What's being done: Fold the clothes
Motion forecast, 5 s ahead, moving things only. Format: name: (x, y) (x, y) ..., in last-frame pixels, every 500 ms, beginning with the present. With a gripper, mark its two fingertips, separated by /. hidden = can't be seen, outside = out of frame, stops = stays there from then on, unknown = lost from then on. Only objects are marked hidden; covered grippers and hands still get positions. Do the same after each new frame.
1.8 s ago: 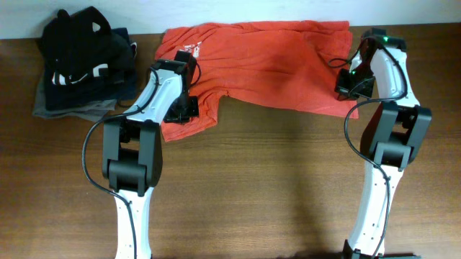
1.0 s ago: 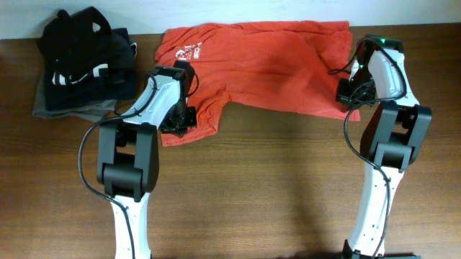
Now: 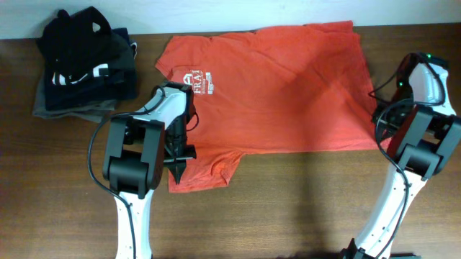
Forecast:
robot's left gripper: (178, 185)/(178, 185) (171, 190)/(171, 190) (164, 153)/(170, 152) (161, 99)/(193, 94) (150, 38)/(182, 31) (159, 75)/(189, 69) (142, 115)/(176, 104) (151, 160)/(185, 147) (161, 168)/(193, 156) (165, 172)/(193, 162) (170, 170)/(190, 163)
robot's right gripper: (379, 143)/(379, 143) (398, 156)/(399, 156) (410, 152)/(411, 152) (400, 102)/(417, 116) (370, 51)/(389, 62) (361, 75)/(383, 84) (386, 104)/(409, 116) (389, 100)/(423, 120) (394, 125)/(427, 146) (381, 134)/(411, 154) (380, 133)/(408, 154)

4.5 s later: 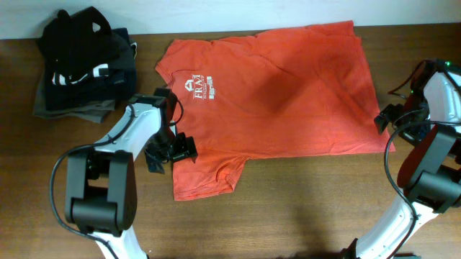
red T-shirt: (270, 101) (270, 101) (270, 101) (270, 102) (271, 107) (273, 110) (278, 105) (279, 95) (278, 91) stops
robot's left gripper: (165, 172)/(193, 162) (170, 170)/(190, 163) (171, 172)/(189, 166) (175, 170)/(185, 167) (179, 172)/(179, 172) (175, 173)/(175, 173) (175, 145)/(175, 145) (173, 123)/(173, 123) (172, 111)/(172, 111) (173, 103)/(173, 103) (171, 103)/(173, 103)
robot's right gripper: (381, 134)/(411, 154) (380, 133)/(408, 154) (373, 134)/(398, 157) (374, 135)/(392, 153) (380, 146)/(380, 146) (387, 160)/(387, 160) (398, 148)/(399, 148) (401, 135)/(401, 135) (389, 120)/(391, 121) (381, 112)/(382, 113) (379, 102)/(391, 116)

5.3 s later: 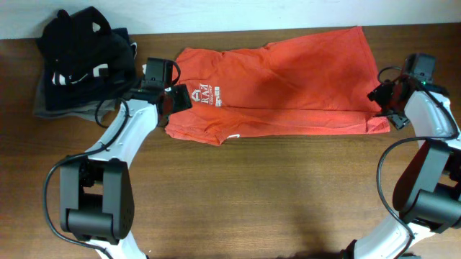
robot's left gripper: (157, 106)/(183, 98) (156, 118)/(185, 111) (163, 126)/(182, 123) (175, 124)/(175, 124) (175, 96)/(175, 96) (177, 77)/(179, 77) (165, 84)/(185, 82) (156, 67)/(187, 63) (156, 70)/(188, 66) stops
robot's right gripper: (376, 98)/(394, 118) (373, 104)/(393, 123) (372, 106)/(393, 125) (372, 106)/(393, 125) (372, 106)/(393, 126) (371, 110)/(392, 128) (368, 112)/(390, 131) (358, 108)/(377, 131) (358, 111)/(374, 135) (363, 111)/(374, 127) (365, 111)/(376, 126)

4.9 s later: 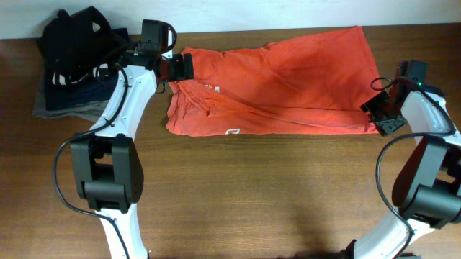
robot's left gripper: (156, 72)/(188, 68) (156, 73)/(188, 69) (156, 73)/(188, 69) (156, 73)/(188, 69) (156, 73)/(188, 69) (156, 73)/(188, 69) (156, 73)/(188, 69) (156, 73)/(188, 69) (156, 73)/(188, 69) (161, 50)/(190, 46) (180, 73)/(209, 75)
robot's right gripper: (365, 112)/(377, 127) (367, 111)/(377, 124) (367, 116)/(376, 128) (371, 118)/(375, 122) (373, 111)/(380, 120) (370, 116)/(377, 124) (375, 117)/(375, 117) (383, 92)/(384, 92) (377, 77)/(392, 97) (380, 22)/(404, 44) (349, 64)/(376, 78)

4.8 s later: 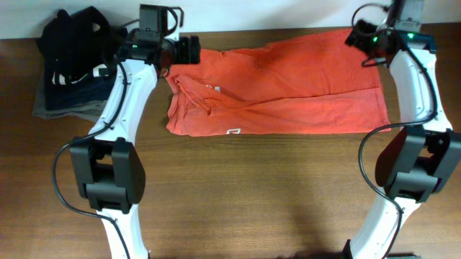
red T-shirt: (278, 87) (278, 87) (278, 87) (278, 87) (280, 90) (279, 100) (277, 111) (275, 119) (272, 122) stops
robot's left gripper: (170, 50)/(199, 50) (193, 96)/(211, 98) (199, 119)/(206, 119) (198, 121)/(205, 122) (195, 129)/(203, 130) (186, 145)/(186, 145) (181, 173)/(181, 173) (179, 176)/(179, 176) (169, 129)/(175, 128) (167, 93)/(184, 88) (149, 79)/(166, 74)
robot's right gripper: (350, 39)/(375, 53) (363, 94)/(377, 101) (362, 111)/(363, 111) (356, 117)/(357, 117) (360, 122)/(360, 122) (361, 131)/(362, 131) (365, 153)/(365, 153) (380, 158)/(380, 158) (391, 76)/(421, 95) (391, 48)/(421, 68) (349, 52)/(378, 65)

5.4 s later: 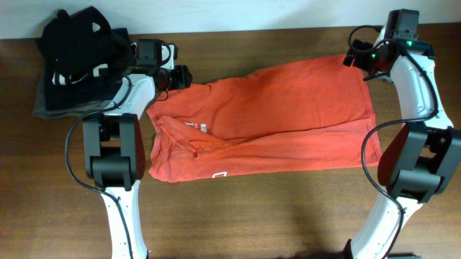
robot's left gripper: (174, 80)/(190, 77) (185, 79)/(185, 79) (179, 77)/(179, 77) (175, 111)/(185, 110) (173, 89)/(187, 88) (171, 109)/(183, 107) (174, 111)/(186, 108) (184, 114)/(186, 113) (184, 96)/(184, 96) (190, 109)/(190, 109) (202, 102)/(202, 102)
robot's right gripper: (347, 58)/(376, 70) (346, 62)/(376, 74) (347, 64)/(377, 76) (347, 65)/(377, 78) (347, 66)/(377, 78) (347, 67)/(377, 79) (347, 67)/(377, 79) (347, 68)/(377, 80) (347, 68)/(377, 80) (347, 69)/(377, 81) (350, 74)/(380, 86)

